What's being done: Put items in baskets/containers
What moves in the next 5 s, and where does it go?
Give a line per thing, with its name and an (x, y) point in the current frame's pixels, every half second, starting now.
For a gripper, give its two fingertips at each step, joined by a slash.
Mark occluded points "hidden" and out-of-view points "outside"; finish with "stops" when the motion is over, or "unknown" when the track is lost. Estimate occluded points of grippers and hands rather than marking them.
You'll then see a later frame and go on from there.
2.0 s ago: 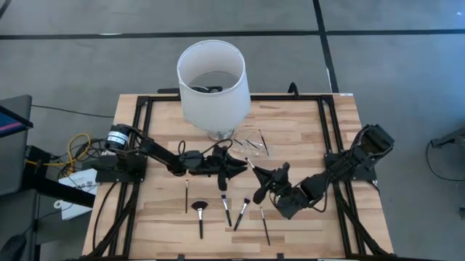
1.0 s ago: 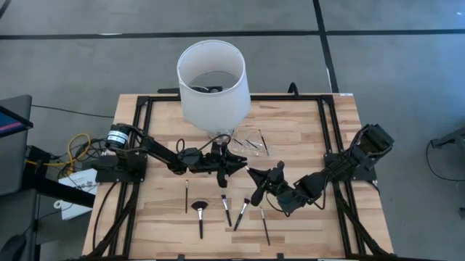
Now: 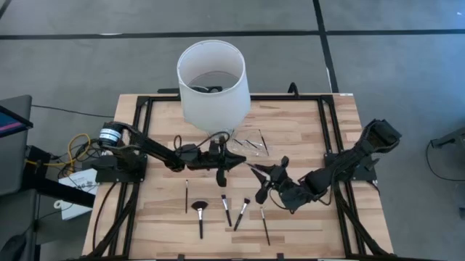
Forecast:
thin makeup brush: (254, 167) (240, 144) stops
thin makeup brush: (265, 226) (265, 226) (265, 226) (265, 226) (265, 226) (265, 226) (265, 226) (265, 226) hidden hidden (279, 204)
robot's left gripper: (246, 158)/(246, 158) (233, 136)/(233, 136) (234, 138)/(234, 139) (234, 136)/(236, 140) (228, 146)/(229, 150) (223, 145)/(224, 149) (225, 156)/(226, 160) (222, 159)/(222, 164) stops
robot's right gripper: (252, 168)/(254, 165) (263, 162)/(266, 158) (258, 162)/(261, 158) (256, 166)/(258, 161) (246, 187)/(249, 179) (256, 215)/(261, 209) (259, 218)/(264, 213) (259, 213)/(263, 210) (257, 194)/(258, 193) (256, 193)/(260, 188) (267, 198)/(272, 189)

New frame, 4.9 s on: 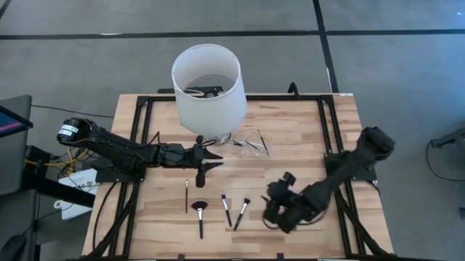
thin makeup brush: (274, 207) (292, 196) (288, 197) (285, 197) (278, 189) (265, 181) (252, 176) (247, 172) stops
robot's left gripper: (223, 158)/(223, 163) (223, 158)/(223, 162) (223, 155)/(224, 159) (223, 155)/(224, 159) (236, 179)/(235, 183) (241, 174)/(241, 178) (242, 172)/(242, 176) (242, 170)/(241, 173) (242, 171)/(241, 174) (241, 168)/(241, 172) (241, 168)/(240, 171)
robot's right gripper: (262, 197)/(267, 187) (287, 197)/(293, 190) (283, 197)/(287, 191) (283, 194)/(284, 193) (278, 186)/(278, 186) (265, 176)/(265, 176) (244, 173)/(244, 173) (244, 173)/(244, 172) (245, 171)/(246, 170) (243, 173)/(243, 173) (242, 174)/(242, 173)

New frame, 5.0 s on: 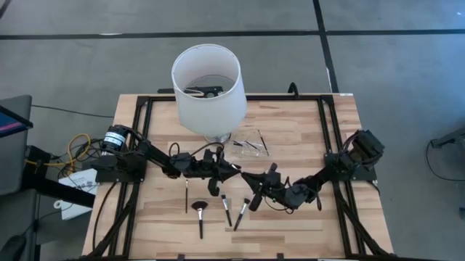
thin makeup brush: (246, 175) (245, 173) (247, 159) (248, 151) (246, 149) stops
angled blush brush: (242, 214) (242, 214) (242, 214) (242, 214) (242, 214) (242, 214) (242, 214) (242, 214) (241, 214) (240, 211) (239, 203)
flat foundation brush: (227, 210) (227, 210) (227, 210) (227, 210) (227, 210) (227, 210) (227, 210) (227, 210) (227, 210) (225, 207) (221, 202)
robot's left gripper: (241, 168)/(240, 171) (241, 169)/(240, 170) (247, 157)/(247, 157) (246, 148)/(247, 148) (244, 143)/(245, 144) (245, 145)/(246, 147) (240, 150)/(241, 155) (217, 161)/(218, 166) (215, 158)/(216, 162) (215, 153)/(216, 158) (218, 169)/(218, 173)
robot's right gripper: (242, 174)/(242, 173) (240, 177)/(242, 174) (263, 169)/(268, 163) (264, 172)/(268, 166) (262, 170)/(267, 164) (249, 174)/(252, 168) (244, 187)/(246, 179) (243, 212)/(241, 202) (245, 213)/(241, 205) (244, 210)/(242, 208) (242, 204)/(241, 202)

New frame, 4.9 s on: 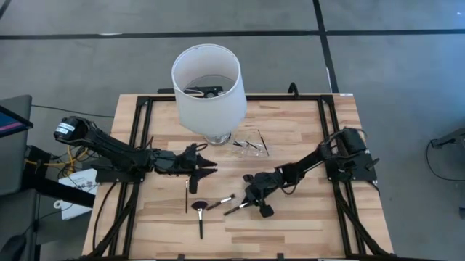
angled blush brush: (240, 207) (235, 185) (231, 182) (230, 180) (230, 179) (229, 179) (228, 177) (230, 174) (234, 168) stops
robot's left gripper: (217, 165)/(217, 170) (224, 178)/(224, 183) (225, 177)/(225, 182) (225, 175)/(225, 183) (225, 176)/(226, 180) (225, 176)/(225, 182) (225, 176)/(225, 180) (225, 176)/(226, 178) (231, 169)/(231, 171) stops
robot's right gripper: (243, 207)/(242, 205) (238, 186)/(237, 184) (237, 182)/(237, 180) (236, 181)/(236, 179) (236, 180)/(236, 178) (235, 180)/(235, 178) (234, 180)/(234, 178) (233, 173)/(233, 167) (254, 182)/(254, 173) (246, 182)/(248, 175) (238, 174)/(240, 166)

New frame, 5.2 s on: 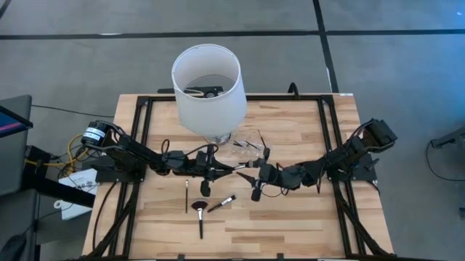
angled blush brush: (234, 168) (235, 168) (246, 161) (258, 154) (266, 148) (263, 149) (261, 151) (262, 151) stops
robot's left gripper: (232, 169)/(232, 171) (232, 169)/(232, 171) (232, 171)/(231, 174) (232, 167)/(232, 174) (232, 167)/(232, 174) (232, 168)/(232, 174) (232, 169)/(232, 175) (231, 179)/(230, 185) (220, 178)/(220, 184) (210, 172)/(209, 178) (211, 172)/(210, 177)
robot's right gripper: (236, 173)/(238, 165) (234, 171)/(235, 165) (234, 172)/(234, 170) (251, 161)/(252, 159) (264, 146)/(266, 144) (261, 148)/(263, 147) (258, 151)/(262, 147) (252, 146)/(257, 139) (238, 189)/(237, 180) (225, 206)/(224, 198) (227, 202)/(226, 199)

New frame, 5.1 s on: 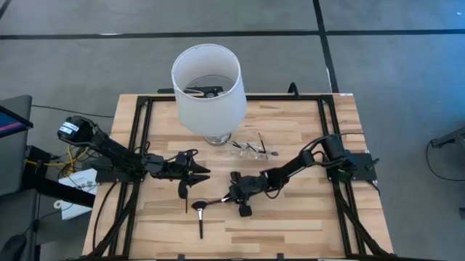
flat foundation brush: (221, 201) (223, 195) (224, 189) (225, 185) (225, 184) (225, 180) (226, 174) (223, 175) (219, 177) (220, 176) (222, 173)
robot's left gripper: (211, 172)/(210, 177) (218, 185)/(218, 190) (221, 184)/(220, 192) (220, 185)/(220, 192) (221, 181)/(221, 186) (222, 182)/(222, 184) (225, 175)/(225, 177) (223, 178)/(222, 180) (222, 178)/(222, 180) (222, 178)/(222, 180) (223, 172)/(222, 176)
robot's right gripper: (226, 201)/(226, 200) (230, 190)/(230, 189) (233, 187)/(233, 186) (230, 183)/(230, 182) (230, 183)/(230, 182) (229, 180)/(229, 178) (242, 173)/(242, 164) (235, 181)/(236, 170) (227, 181)/(227, 172) (227, 177)/(227, 173) (226, 173)/(226, 172)

